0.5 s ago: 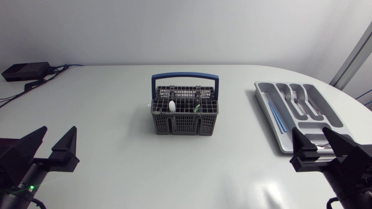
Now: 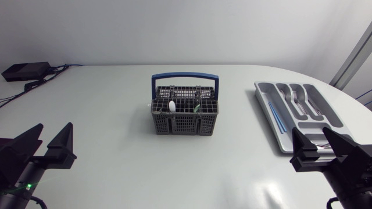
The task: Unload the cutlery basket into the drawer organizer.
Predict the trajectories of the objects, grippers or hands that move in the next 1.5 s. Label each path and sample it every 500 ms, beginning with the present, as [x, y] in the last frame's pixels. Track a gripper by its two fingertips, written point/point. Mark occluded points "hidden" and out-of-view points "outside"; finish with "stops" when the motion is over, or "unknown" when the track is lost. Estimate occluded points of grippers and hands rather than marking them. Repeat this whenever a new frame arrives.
robot's left gripper: [46, 127]/[77, 126] [34, 119]/[67, 116] [50, 101]/[82, 98] [76, 91]/[105, 93]
robot's right gripper: [291, 129]/[323, 130] [293, 125]/[326, 125] [292, 110]/[325, 111] [287, 96]/[320, 96]

